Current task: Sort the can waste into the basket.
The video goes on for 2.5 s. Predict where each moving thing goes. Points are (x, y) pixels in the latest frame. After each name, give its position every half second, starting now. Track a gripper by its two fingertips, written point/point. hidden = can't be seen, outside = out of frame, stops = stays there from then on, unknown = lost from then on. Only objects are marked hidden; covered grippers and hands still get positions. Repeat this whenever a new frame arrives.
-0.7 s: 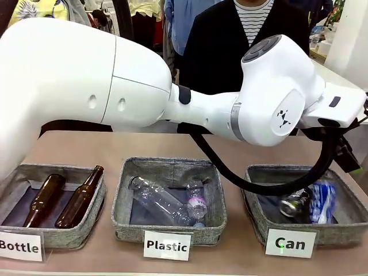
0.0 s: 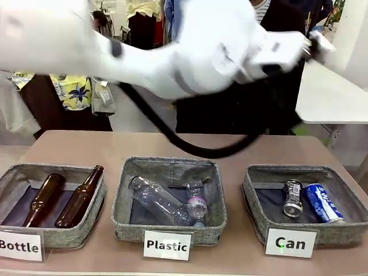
robot's left gripper: (303, 134)/(289, 111) (185, 84)/(176, 80) (62, 122)/(60, 136) (52, 132)/(52, 151) (54, 128)/(53, 146) (54, 128)/(53, 146)
robot's right gripper: outside (364, 159)/(360, 132) (287, 160)/(282, 130) (283, 159)/(278, 128) stops

